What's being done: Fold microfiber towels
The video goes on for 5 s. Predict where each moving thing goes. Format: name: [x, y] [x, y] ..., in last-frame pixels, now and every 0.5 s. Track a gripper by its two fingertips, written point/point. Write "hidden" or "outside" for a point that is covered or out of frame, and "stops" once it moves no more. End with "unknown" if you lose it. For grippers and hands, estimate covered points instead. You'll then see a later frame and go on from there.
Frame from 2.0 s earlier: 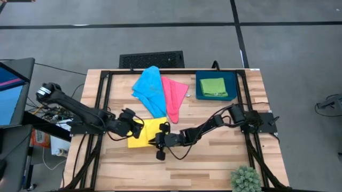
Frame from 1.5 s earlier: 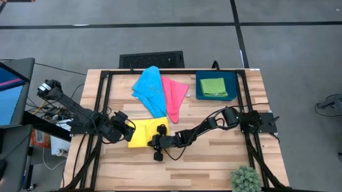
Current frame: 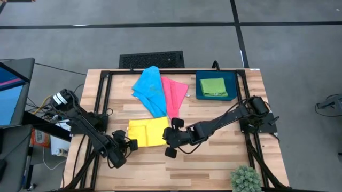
yellow towel: [148, 132] [148, 132] [150, 133] [153, 133] [156, 132] [158, 132] [160, 132] [161, 132] stops
robot's left gripper: [130, 145]/[138, 144] [136, 144]/[137, 144] [139, 144]/[139, 144] [147, 142]/[147, 142] [153, 140]/[153, 140] [156, 139]/[156, 139] [160, 140]/[160, 140] [166, 137]/[166, 137] [167, 138]/[167, 138] [170, 139]/[170, 139] [172, 138]/[172, 138]
robot's right gripper: [163, 139]/[164, 136] [159, 139]/[160, 137] [159, 142]/[160, 140] [157, 141]/[158, 138] [165, 140]/[165, 138] [165, 139]/[166, 137] [164, 139]/[164, 137] [165, 141]/[166, 139] [168, 139]/[169, 137] [176, 140]/[177, 138] [175, 140]/[176, 138]

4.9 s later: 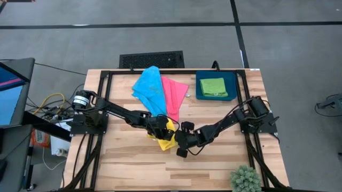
robot's left gripper: [171, 139]/[171, 139] [171, 139]/[172, 139] [172, 139]/[174, 140] [173, 141]/[176, 142] [173, 145]/[177, 146] [173, 147]/[177, 147] [138, 140]/[144, 143] [148, 139]/[153, 143] [158, 130]/[164, 133] [169, 133]/[173, 137] [160, 137]/[165, 142]

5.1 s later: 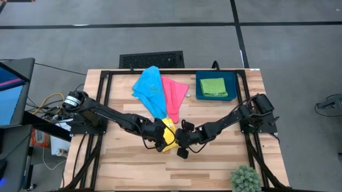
yellow towel: [166, 135] [167, 136] [168, 137] [168, 137] [168, 137] [169, 138] [170, 139] [171, 139] [172, 139] stops
robot's left gripper: [161, 137]/[165, 142] [162, 134]/[166, 140] [166, 139]/[170, 144] [165, 138]/[169, 143] [165, 142]/[168, 148] [165, 145]/[167, 150] [165, 146]/[167, 149] [168, 149]/[169, 152] [167, 143]/[169, 146] [170, 141]/[171, 145] [166, 130]/[167, 133]
robot's right gripper: [175, 142]/[176, 140] [179, 145]/[179, 145] [178, 146]/[179, 144] [174, 144]/[175, 143] [177, 146]/[178, 145] [176, 143]/[177, 141] [176, 136]/[177, 135] [179, 136]/[180, 134] [176, 142]/[177, 140] [183, 149]/[184, 147] [185, 151]/[186, 149]

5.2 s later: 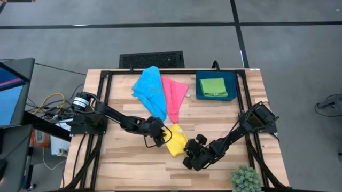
yellow towel: [174, 140] [177, 140] [178, 141] [178, 140] [180, 143] [181, 145] stops
robot's left gripper: [164, 132]/[165, 135] [170, 135]/[171, 138] [176, 130]/[177, 132] [175, 127]/[176, 128] [173, 132]/[173, 132] [173, 137]/[173, 137] stops
robot's right gripper: [186, 151]/[187, 149] [196, 146]/[197, 145] [192, 155]/[200, 154] [192, 159]/[200, 159] [187, 149]/[195, 150] [191, 152]/[199, 155] [189, 149]/[196, 151] [191, 151]/[197, 152] [191, 149]/[197, 151] stops

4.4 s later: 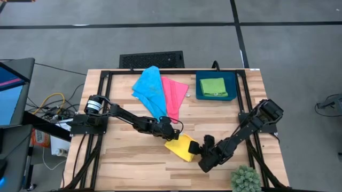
yellow towel: [182, 147] [183, 147] [184, 144] [190, 132] [195, 119] [199, 106] [203, 93] [207, 83] [212, 85] [215, 86] [216, 87]
robot's left gripper: [175, 138]/[175, 138] [175, 137]/[175, 137] [176, 137]/[176, 137] [170, 130]/[170, 130] [165, 130]/[165, 130] [165, 130]/[165, 130] [166, 127]/[166, 127] [166, 124]/[166, 124] [166, 123]/[166, 123] [166, 119]/[167, 119] [163, 106]/[164, 108]
robot's right gripper: [191, 148]/[198, 150] [190, 149]/[195, 151] [193, 149]/[194, 149] [201, 137]/[201, 137] [201, 126]/[201, 126] [202, 96]/[202, 96] [201, 76]/[201, 76] [218, 80]/[218, 80] [222, 80]/[223, 79] [223, 79]/[229, 76] [201, 75]/[206, 72]

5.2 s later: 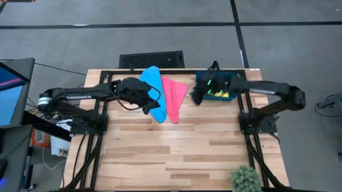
pink towel: [173, 96] [173, 96] [173, 96] [173, 96] [172, 96] [171, 97] [170, 97] [170, 99] [170, 100] [169, 102] [169, 103]
robot's left gripper: [159, 104]/[160, 106] [154, 109]/[156, 111] [153, 112]/[154, 115] [153, 111]/[154, 113] [152, 114]/[154, 116] [158, 108]/[160, 111] [161, 105]/[163, 108] [162, 105]/[165, 109] [163, 103]/[167, 107] [153, 103]/[158, 107] [147, 99]/[151, 102]
robot's right gripper: [189, 94]/[193, 88] [180, 122]/[181, 115] [178, 123]/[178, 116] [176, 119]/[176, 119] [173, 120]/[173, 120] [173, 111]/[173, 111] [168, 109]/[168, 109] [165, 104]/[165, 104] stops

